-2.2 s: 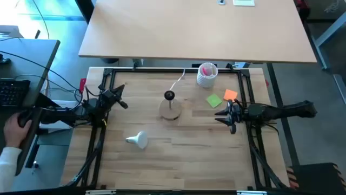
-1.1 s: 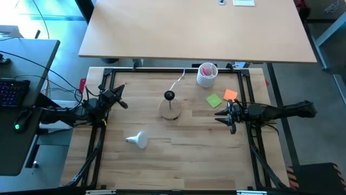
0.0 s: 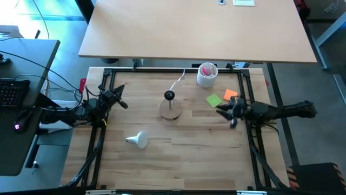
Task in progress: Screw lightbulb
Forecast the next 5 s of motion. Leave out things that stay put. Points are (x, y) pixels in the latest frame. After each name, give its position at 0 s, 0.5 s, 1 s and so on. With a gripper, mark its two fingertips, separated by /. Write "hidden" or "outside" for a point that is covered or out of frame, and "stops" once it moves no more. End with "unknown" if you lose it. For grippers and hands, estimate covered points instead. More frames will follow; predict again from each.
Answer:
lamp with round wooden base and black socket: (170, 107) (170, 107) (170, 107) (170, 107) (170, 107) (170, 107) (170, 107) (178, 109) (187, 112) (189, 115) (190, 115)
robot's right gripper: (217, 108)/(216, 105) (223, 102)/(222, 98) (194, 97)/(195, 93) (177, 111)/(176, 108) (174, 107)/(175, 103) (165, 104)/(167, 96) (164, 101)/(165, 97) (174, 97)/(176, 93) (184, 104)/(186, 100) (188, 106)/(191, 102) (185, 109)/(188, 105)

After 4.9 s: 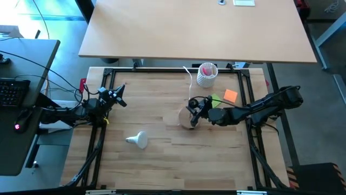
lamp with round wooden base and black socket: (190, 115) (190, 115) (188, 115) (187, 115) (186, 115) (184, 115) stops
robot's right gripper: (186, 107)/(189, 103) (185, 109)/(188, 104) (188, 108)/(191, 102) (184, 110)/(187, 104) (183, 110)/(188, 103) (182, 113)/(186, 105) (182, 115)/(185, 107) (181, 112)/(185, 104) (179, 111)/(183, 100) (172, 109)/(176, 96) (149, 137)/(147, 123)

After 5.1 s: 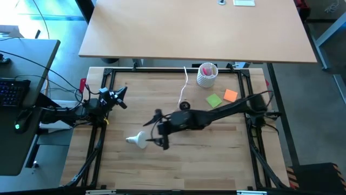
white lightbulb: (138, 140) (138, 140) (138, 140) (138, 140) (138, 140) (138, 141) (140, 140) hidden hidden (173, 134) (173, 135)
robot's left gripper: (127, 88)/(127, 88) (137, 104)/(137, 104) (136, 119)/(136, 119) (132, 131)/(132, 131) (127, 144)/(127, 144) (127, 143)/(127, 143) (127, 142)/(127, 142) (128, 141)/(128, 141) (128, 139)/(128, 139) (130, 140)/(130, 140) (136, 140)/(136, 140)
robot's right gripper: (145, 140)/(143, 126) (141, 149)/(138, 136) (146, 151)/(147, 137) (141, 142)/(141, 130) (137, 146)/(137, 133) (133, 149)/(132, 137) (140, 148)/(140, 137) (147, 151)/(146, 141) (163, 151)/(161, 144) (171, 154)/(170, 149) (186, 151)/(185, 145)

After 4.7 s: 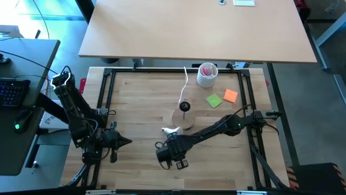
white lightbulb: (173, 134) (173, 136) (171, 138) (169, 139) (165, 139) (159, 138) (158, 140) (158, 142) (161, 146) (163, 150) (165, 154)
robot's left gripper: (132, 141)/(132, 141) (140, 137)/(140, 137) (151, 136)/(152, 137) (159, 137)/(158, 142) (161, 137)/(160, 142) (156, 135)/(156, 140) (144, 130)/(144, 135) (142, 129)/(143, 134) (138, 127)/(139, 132) stops
robot's right gripper: (178, 154)/(177, 149) (190, 146)/(190, 140) (178, 147)/(179, 138) (172, 145)/(172, 135) (168, 144)/(168, 138) (168, 144)/(168, 140) (167, 154)/(166, 147) (167, 137)/(165, 129) (165, 156)/(163, 149) (161, 152)/(159, 143) (169, 154)/(163, 145)

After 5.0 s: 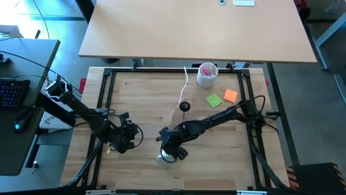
white lightbulb: (165, 154) (159, 155) (156, 154) (162, 151) (172, 146) (176, 142) (172, 142) (169, 142) (169, 143) (171, 146) (175, 142)
robot's left gripper: (138, 126)/(139, 131) (138, 125)/(139, 130) (139, 126)/(140, 131) (139, 126)/(140, 131) (152, 133)/(153, 139) (172, 139)/(171, 145) (174, 141)/(172, 148) (173, 141)/(170, 150) (175, 146)/(174, 150) (175, 148)/(174, 153) (177, 146)/(176, 150)
robot's right gripper: (169, 154)/(163, 145) (165, 160)/(158, 152) (160, 157)/(157, 153) (171, 151)/(169, 147) (173, 146)/(173, 141) (172, 149)/(172, 142) (167, 145)/(167, 138) (165, 145)/(166, 139) (165, 146)/(166, 140) (165, 151)/(166, 138) (167, 151)/(168, 138)

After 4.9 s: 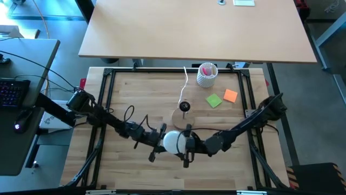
lamp with round wooden base and black socket: (183, 116) (183, 116) (183, 116) (183, 116) (183, 116) (183, 116) (184, 116) (186, 115) (183, 118) (172, 128) (170, 134)
white lightbulb: (175, 142) (176, 142) (177, 142) (177, 142) (182, 123) (184, 101) (187, 96) (189, 102) (192, 105) (190, 112) (185, 117)
robot's left gripper: (177, 146)/(176, 150) (177, 146)/(176, 150) (177, 145)/(176, 150) (177, 145)/(175, 150) (177, 128)/(178, 133) (179, 106)/(180, 115) (186, 102)/(187, 111) (190, 104)/(190, 112) (191, 111)/(190, 116) (182, 125)/(178, 128) (180, 132)/(176, 135)
robot's right gripper: (168, 150)/(169, 137) (166, 148)/(166, 139) (166, 146)/(167, 139) (169, 147)/(170, 140) (177, 126)/(178, 119) (180, 106)/(179, 100) (183, 101)/(181, 95) (183, 113)/(182, 107) (185, 112)/(184, 106) (182, 122)/(179, 116) (178, 126)/(174, 121)

